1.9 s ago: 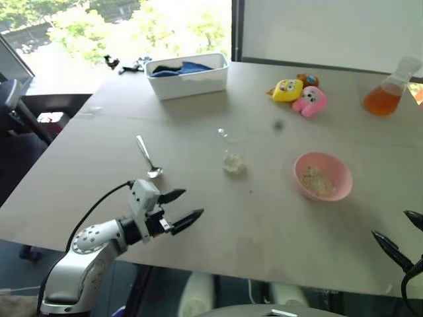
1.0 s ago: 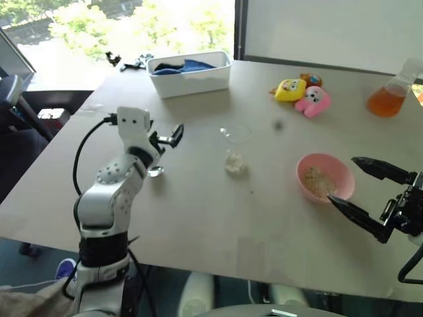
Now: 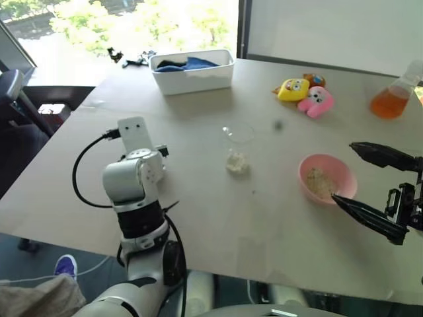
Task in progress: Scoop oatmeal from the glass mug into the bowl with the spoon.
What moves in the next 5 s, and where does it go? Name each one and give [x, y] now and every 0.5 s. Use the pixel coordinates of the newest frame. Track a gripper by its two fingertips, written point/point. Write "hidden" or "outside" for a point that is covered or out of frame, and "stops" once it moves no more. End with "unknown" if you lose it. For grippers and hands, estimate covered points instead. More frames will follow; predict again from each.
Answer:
metal spoon: hidden hidden hidden hidden [224, 46] [246, 56] [259, 67] [277, 66] [317, 59] [334, 56] [329, 62]
clear glass mug: [234, 149] [234, 149] [234, 149] [234, 149] [234, 149] [234, 149] [234, 149] [234, 149] [234, 149] [234, 149] [238, 139]
left gripper: [138, 148]/[159, 149] [140, 150]/[154, 151] [141, 152]/[149, 153] [137, 151]/[144, 152] [206, 64]/[211, 67] [242, 56]/[246, 61] [254, 67]/[258, 72] [214, 70]/[232, 85] [200, 121]/[218, 133] [212, 122]/[225, 134] [222, 110]/[231, 121]
right gripper: [331, 195]/[350, 145] [334, 183]/[357, 141] [337, 164]/[369, 131] [332, 158]/[367, 128] [287, 66]/[299, 58] [259, 44]/[265, 40] [259, 47]/[265, 43] [286, 42]/[292, 38] [335, 38]/[341, 33] [355, 35]/[361, 31] [347, 41]/[352, 37]

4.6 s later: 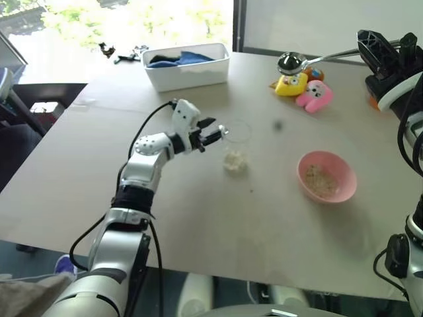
metal spoon: [336, 55] [328, 64] [319, 72] [306, 82] [287, 112] [281, 118] [280, 120] [279, 120] [279, 120] [284, 119] [292, 116]
clear glass mug: [234, 149] [240, 137] [245, 124] [253, 118] [271, 118] [273, 120] [274, 121] stops
left gripper: [215, 119]/[227, 131] [224, 108]/[232, 118] [232, 98]/[238, 105] [242, 93]/[245, 98] [261, 93]/[264, 97] [265, 94]/[268, 99] [265, 94]/[268, 99] [263, 94]/[266, 99] stops
right gripper: [358, 35]/[364, 30] [344, 43]/[349, 38] [330, 51]/[335, 46] [311, 61]/[316, 57] [285, 96]/[290, 93] [278, 105]/[282, 101] [277, 106]/[282, 102] [277, 107]/[281, 103] [277, 107]/[281, 104] [285, 106]/[289, 103] [298, 102]/[302, 98]

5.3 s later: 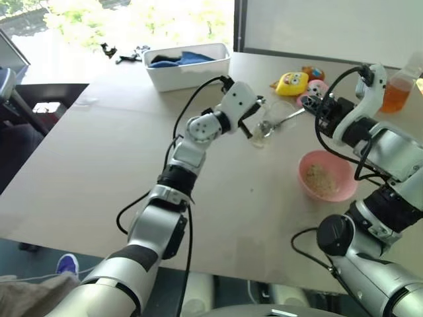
metal spoon: [295, 114] [311, 114] [339, 116] [360, 130] [375, 151] [381, 164] [367, 138] [312, 132] [257, 128] [234, 138] [235, 147]
clear glass mug: [272, 124] [274, 126] [284, 129] [292, 130] [294, 131] [289, 129] [285, 129] [276, 129] [246, 133] [227, 145] [229, 153]
left gripper: [262, 97]/[265, 101] [264, 102]/[267, 106] [275, 105]/[278, 109] [283, 105]/[286, 110] [287, 105]/[289, 110] [282, 103]/[284, 108] [276, 103]/[279, 107] [266, 104]/[269, 108] [232, 113]/[236, 116] [211, 123]/[220, 131] [207, 125]/[224, 140]
right gripper: [301, 101]/[305, 97] [326, 100]/[330, 96] [356, 104]/[359, 100] [380, 120]/[383, 115] [396, 139]/[398, 134] [394, 148]/[396, 144] [384, 122]/[389, 117] [318, 114]/[331, 109] [291, 157]/[312, 137] [299, 204]/[325, 170] [305, 215]/[330, 180]

